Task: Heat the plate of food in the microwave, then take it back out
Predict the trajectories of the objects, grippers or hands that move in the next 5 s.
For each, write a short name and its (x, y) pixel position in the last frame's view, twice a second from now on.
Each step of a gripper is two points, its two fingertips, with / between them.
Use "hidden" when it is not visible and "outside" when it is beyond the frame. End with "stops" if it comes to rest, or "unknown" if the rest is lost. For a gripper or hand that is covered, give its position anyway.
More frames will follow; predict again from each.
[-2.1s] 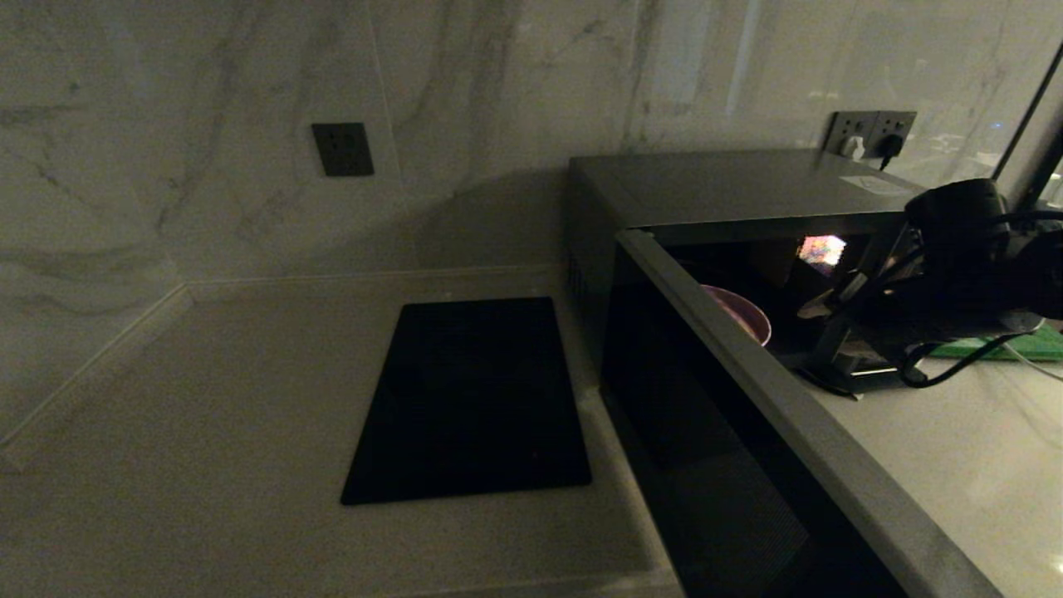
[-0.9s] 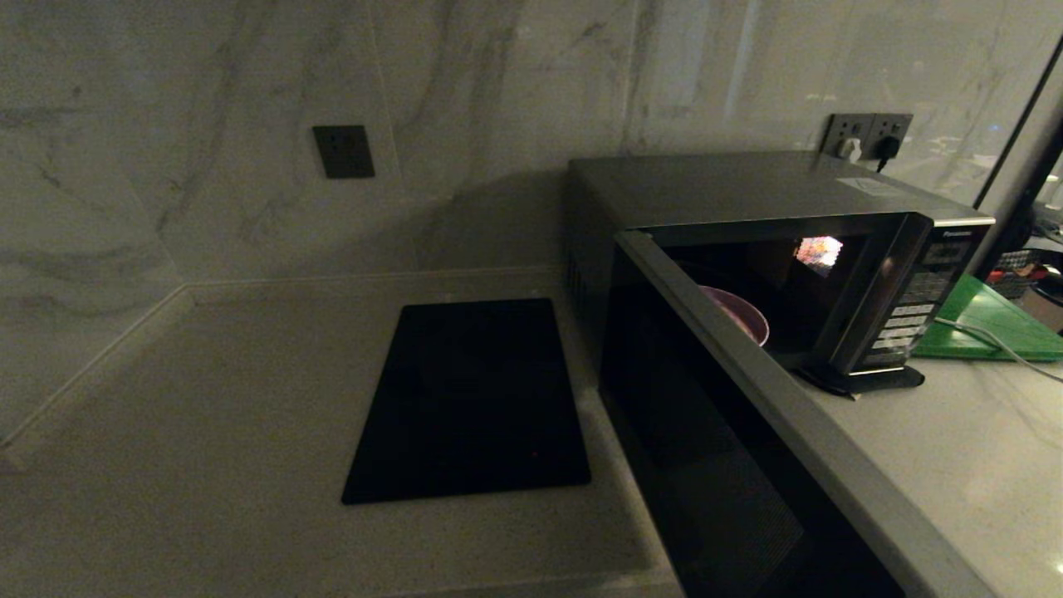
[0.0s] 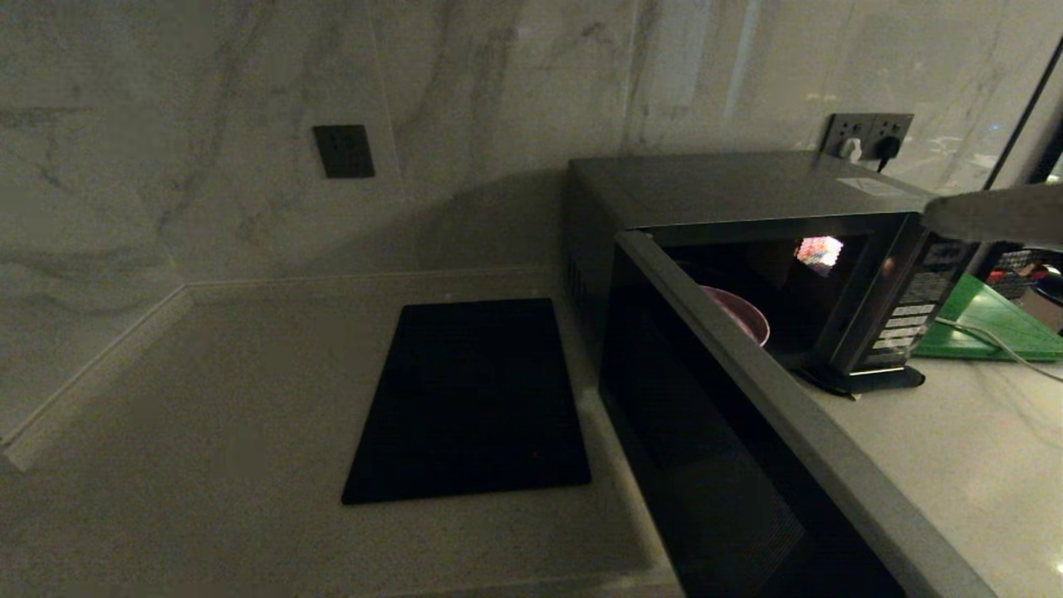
microwave door: (757, 452) (757, 452) (757, 452) (761, 451) (777, 447) (796, 437) (811, 418) (815, 387) (804, 353) (780, 326) (769, 314)
robot's right gripper: (933, 221)/(936, 222) (952, 419)/(954, 417) (904, 484)/(906, 481) (842, 504)/(844, 501) (849, 501)/(852, 499) (870, 480)/(874, 479) (891, 439)/(895, 439) (884, 370)/(887, 369) (880, 324)/(883, 324) (861, 288)/(863, 289) (841, 272)/(843, 272)

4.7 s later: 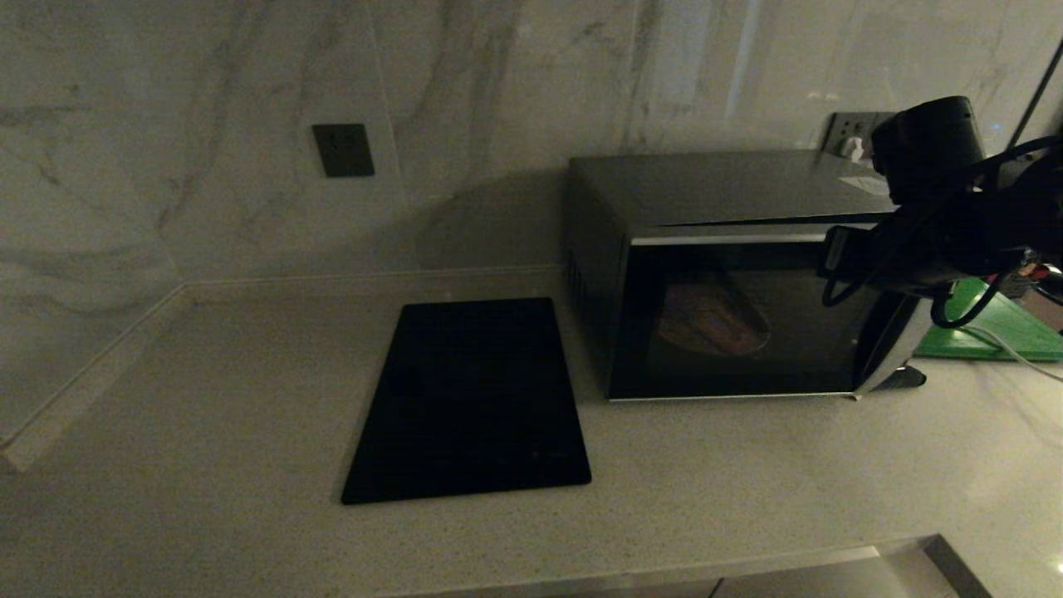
robot's right gripper: (851, 278)/(853, 279) (836, 267)/(838, 267) (837, 263)/(839, 264) (895, 254)/(897, 255) (1008, 294)/(1010, 295) (993, 336)/(994, 338) (978, 364)/(979, 366) (942, 374)/(943, 376) (920, 367)/(921, 369) (903, 368)/(904, 370) (894, 363)/(895, 365)

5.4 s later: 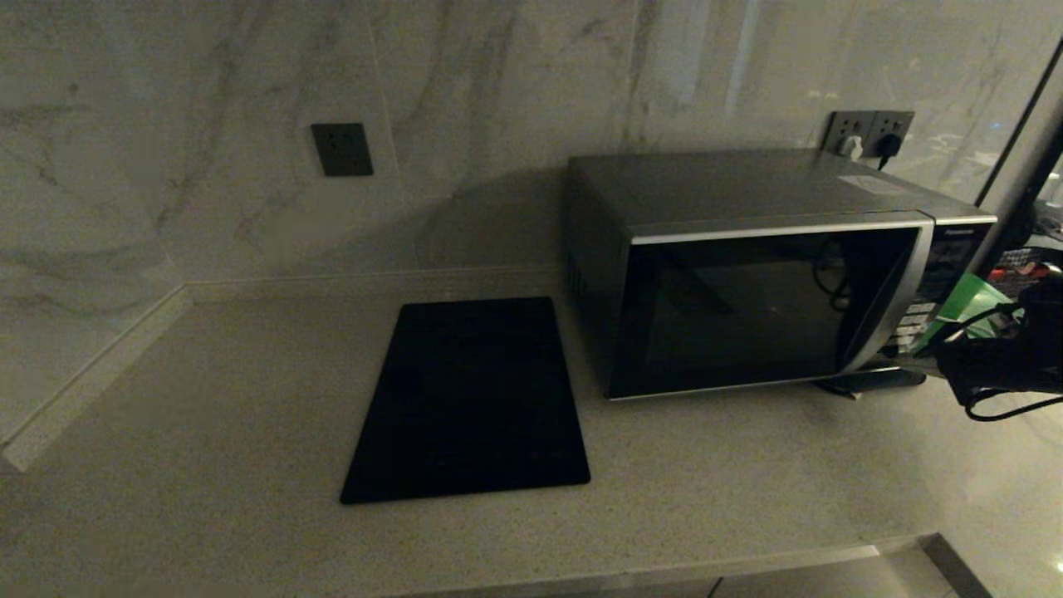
robot's right gripper: (890, 361)/(891, 362) (885, 358)/(885, 359) (893, 361)/(894, 363) (988, 346)/(989, 348) outside outside outside outside outside outside outside

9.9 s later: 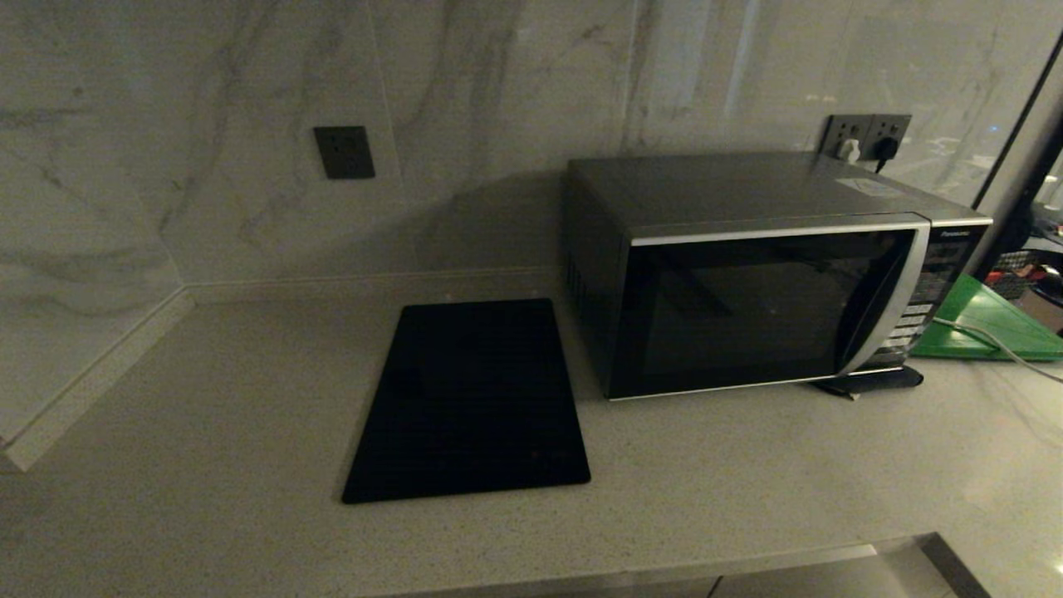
robot's right gripper: outside outside outside outside outside (1024, 280)/(1055, 283) (925, 284)/(1005, 302) (908, 285)/(997, 310) (887, 271)/(973, 300) (855, 294)/(934, 321) (851, 310)/(928, 336)

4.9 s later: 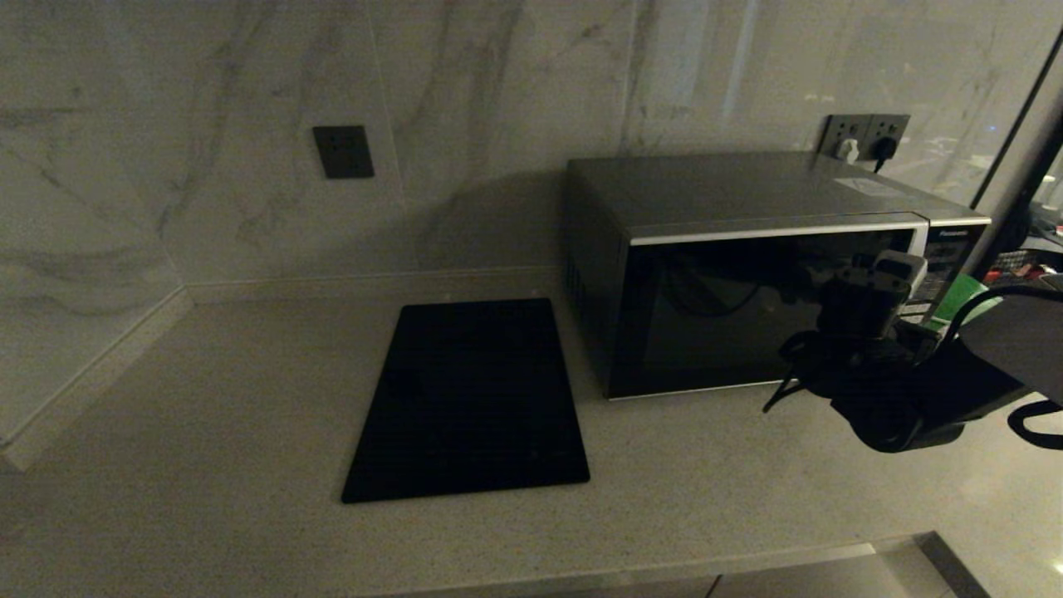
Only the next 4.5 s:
microwave door: (767, 309) (767, 309) (767, 309) (775, 311) (789, 316) (805, 323) (779, 319) (755, 317) (743, 319) (731, 322)
silver microwave oven: (762, 271) (762, 271) (762, 271) (768, 272) (774, 274) (777, 277) (764, 274) (752, 273) (745, 273) (739, 274)
pink plate of food: hidden hidden hidden hidden hidden (721, 316) (700, 309) (681, 306) (671, 307) (660, 307)
robot's right gripper: (851, 308)/(928, 333) (873, 320)/(953, 348) (893, 311)/(972, 338) (915, 316)/(956, 330) (930, 325)/(964, 336) (955, 330)/(968, 335) (920, 322)/(933, 326) (851, 314)/(870, 319) (845, 315)/(864, 320) (843, 319)/(863, 324)

